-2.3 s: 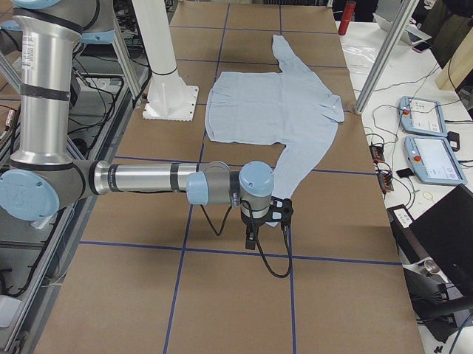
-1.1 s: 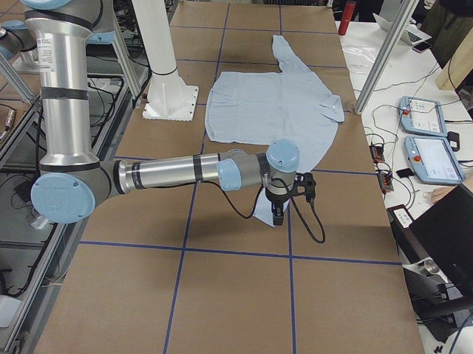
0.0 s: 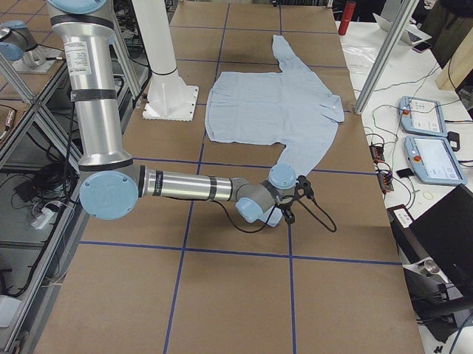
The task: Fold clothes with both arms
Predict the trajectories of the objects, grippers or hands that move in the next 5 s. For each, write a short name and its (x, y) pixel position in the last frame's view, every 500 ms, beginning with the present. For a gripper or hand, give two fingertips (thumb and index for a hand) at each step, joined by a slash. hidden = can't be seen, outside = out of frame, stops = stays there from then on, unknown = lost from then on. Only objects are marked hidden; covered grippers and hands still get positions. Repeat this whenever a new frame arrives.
light blue shirt: (278, 118) (278, 118) (278, 118) (278, 118) (278, 118) (278, 117) (278, 114) (277, 111) (276, 108) stops
robot's right gripper: (278, 201)/(287, 220) (274, 211)/(282, 227) (274, 213)/(280, 228) (275, 219)/(278, 224) (279, 220)/(279, 220) (286, 191)/(286, 191) (291, 142)/(291, 142) (293, 109)/(293, 109) (305, 86)/(305, 86) (309, 74)/(309, 74) (299, 70)/(299, 70)

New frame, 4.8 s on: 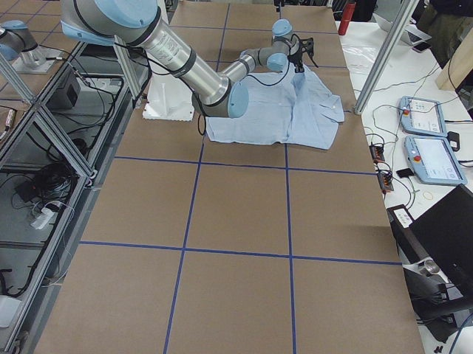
robot's left gripper: (282, 8)/(277, 12) (282, 7)/(277, 12) (282, 8)/(277, 13) (282, 8)/(277, 13) (282, 8)/(277, 13) (283, 6)/(280, 12) (278, 11)/(278, 16) (271, 24)/(272, 28) (274, 29)/(275, 33) (276, 31)/(278, 34) (275, 33)/(276, 37)
robot's right gripper: (302, 72)/(302, 72) (295, 67)/(295, 67) (297, 74)/(297, 74) (298, 74)/(298, 74) (299, 64)/(299, 69) (297, 58)/(298, 71) (288, 66)/(288, 78) (284, 79)/(284, 90) (280, 84)/(281, 95) stops

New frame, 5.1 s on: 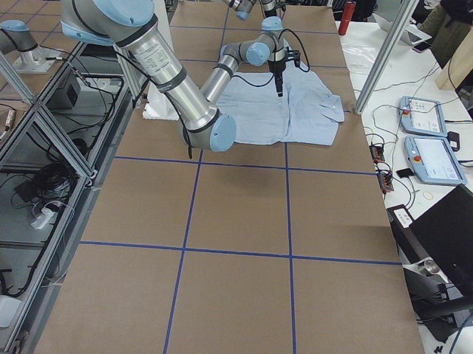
robot's left gripper: (275, 34)/(276, 37) (275, 35)/(276, 37) (275, 35)/(276, 37) (274, 35)/(276, 38) (274, 35)/(275, 38) (275, 37)/(275, 37) (277, 37)/(277, 37) (291, 36)/(291, 36) (302, 36)/(302, 36) (306, 52)/(306, 52) (299, 71)/(300, 71)
robot's right gripper: (280, 85)/(280, 96) (280, 85)/(280, 96) (280, 85)/(280, 97) (280, 85)/(280, 97) (280, 85)/(280, 97) (280, 86)/(280, 97) (278, 90)/(279, 103) (276, 108)/(279, 121) (275, 132)/(280, 146) (270, 153)/(276, 169) (267, 158)/(273, 174)

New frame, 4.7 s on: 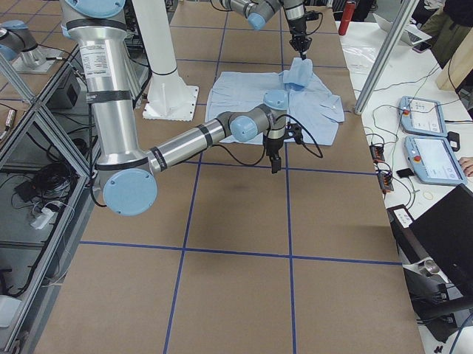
human hand: (465, 172)/(459, 162) outside outside (471, 165)/(469, 161) outside outside outside (469, 167)/(465, 164) stops
robot's left gripper: (303, 61)/(303, 61) (300, 76)/(300, 76) (295, 97)/(295, 97) (281, 111)/(285, 111) (277, 105)/(285, 107) (272, 82)/(277, 86) (265, 68)/(269, 71) (259, 60)/(263, 63) stops
robot's right gripper: (269, 156)/(274, 172) (267, 158)/(272, 174) (268, 157)/(273, 173) (269, 154)/(274, 170) (270, 150)/(276, 166) (259, 133)/(260, 149) (234, 125)/(233, 140) (215, 128)/(213, 142) (212, 133)/(210, 145) (212, 136)/(211, 145) (213, 137)/(212, 145)

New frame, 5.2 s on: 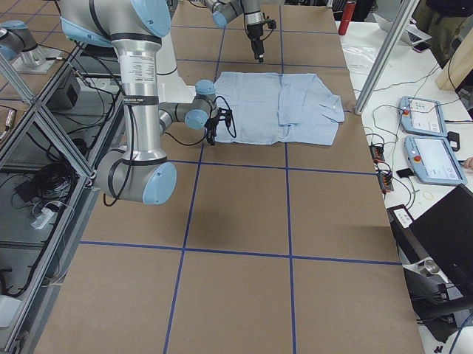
robot's left gripper: (257, 61)/(261, 64) (257, 61)/(261, 63) (257, 61)/(261, 64) (257, 61)/(261, 64) (242, 66)/(245, 72) (229, 68)/(231, 75) (225, 69)/(227, 76) (224, 72)/(225, 77) (225, 74)/(225, 75) (226, 74)/(226, 74) (227, 71)/(227, 71)
robot's right gripper: (214, 136)/(213, 145) (217, 137)/(216, 144) (218, 139)/(217, 143) (217, 140)/(217, 140) (219, 136)/(219, 136) (220, 132)/(220, 132) (222, 131)/(222, 131) (223, 131)/(223, 131) (225, 131)/(225, 131) (227, 130)/(227, 130) (233, 125)/(233, 125)

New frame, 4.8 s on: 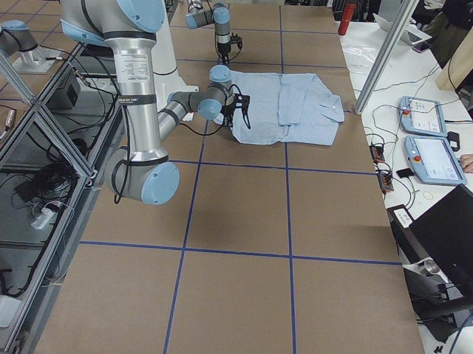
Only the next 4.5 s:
light blue shirt: (278, 108) (280, 107) (282, 107) (286, 106) (294, 106) (299, 106) (304, 106) stops
human hand: (464, 170)/(459, 161) (465, 172)/(460, 162) (466, 173)/(462, 163) (467, 174)/(462, 164) (466, 174)/(461, 165) (467, 175)/(462, 166) (468, 175)/(462, 167) (468, 176)/(463, 169) (468, 178)/(464, 171) (469, 179)/(464, 173)
robot's left gripper: (226, 72)/(226, 72) (232, 69)/(232, 69) (236, 66)/(236, 66) (245, 61)/(245, 61) (266, 53)/(266, 53) (287, 53)/(287, 53) (305, 55)/(305, 55) (311, 61)/(311, 61) stops
robot's right gripper: (231, 126)/(231, 126) (235, 125)/(235, 125) (239, 124)/(239, 124) (249, 117)/(248, 117) (269, 113)/(269, 113) (297, 115)/(297, 115) (317, 116)/(317, 116) (324, 126)/(324, 126) stops

